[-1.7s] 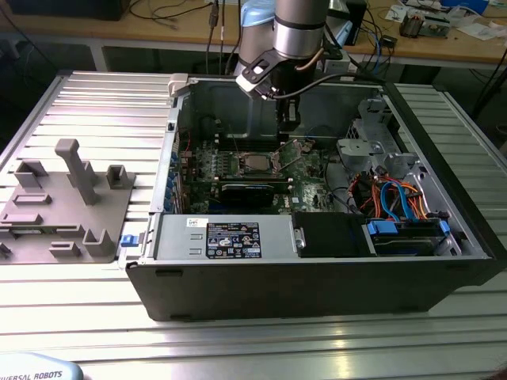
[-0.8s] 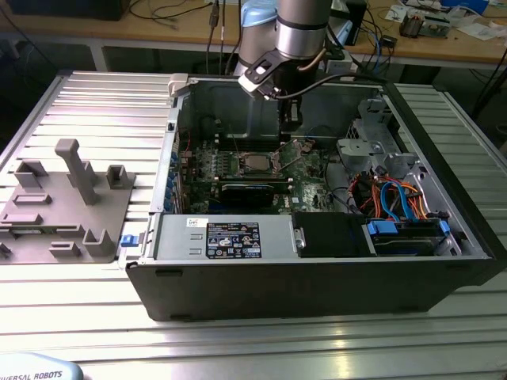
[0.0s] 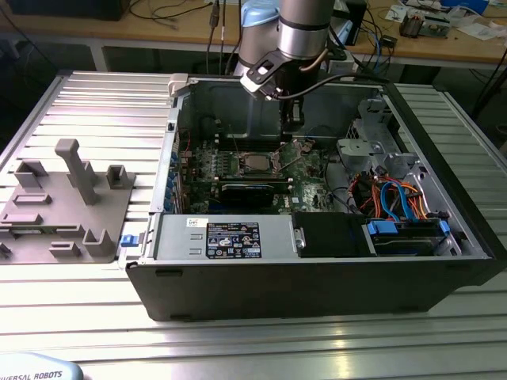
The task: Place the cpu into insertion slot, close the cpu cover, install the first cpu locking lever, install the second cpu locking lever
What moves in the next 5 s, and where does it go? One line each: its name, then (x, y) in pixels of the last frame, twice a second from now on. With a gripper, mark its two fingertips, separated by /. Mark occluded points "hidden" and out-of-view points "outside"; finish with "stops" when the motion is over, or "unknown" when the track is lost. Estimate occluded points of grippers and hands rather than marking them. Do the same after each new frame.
gripper: (286, 140)/(285, 139) (286, 140)/(286, 140) (288, 141)/(288, 140) (290, 141)/(290, 140) (292, 140)/(292, 140) (293, 140)/(293, 140) (297, 140)/(297, 140) (298, 140)/(298, 140) stops

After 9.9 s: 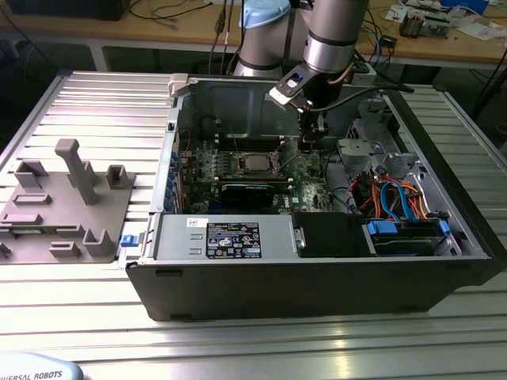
metal cpu socket cover: (286, 154) (283, 153) (282, 153) (280, 153) (279, 153) (278, 152) (277, 152) (276, 152) (271, 155) (260, 161) (257, 162)
gripper: (302, 147)/(302, 147) (300, 147)/(300, 147) (297, 147)/(297, 147) (294, 147)/(294, 147) (292, 147)/(292, 147) (291, 147)/(291, 147) (288, 147)/(288, 147) (286, 148)/(286, 147) (284, 148)/(284, 147) (282, 148)/(282, 147) (280, 148)/(280, 148)

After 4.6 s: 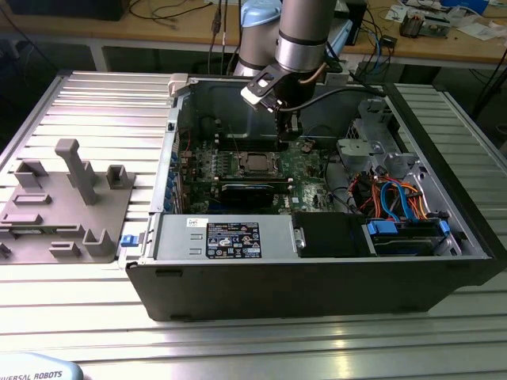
gripper: (282, 148)/(282, 147) (279, 148)/(279, 148) (278, 148)/(278, 148) (277, 149)/(277, 149) (277, 149)/(277, 149) (277, 149)/(277, 149) (275, 149)/(275, 149) (273, 149)/(273, 149) stops

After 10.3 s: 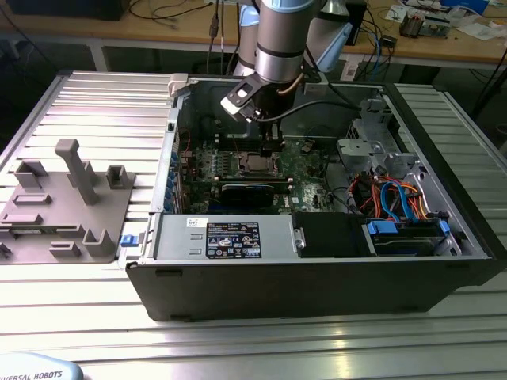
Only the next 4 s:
gripper: (266, 155)/(266, 154) (265, 155)/(265, 155) (263, 157)/(263, 157) (257, 158)/(257, 158) (252, 161)/(252, 160) (250, 162)/(250, 161) (252, 162)/(252, 162) (256, 161)/(256, 160) (259, 160)/(259, 160)

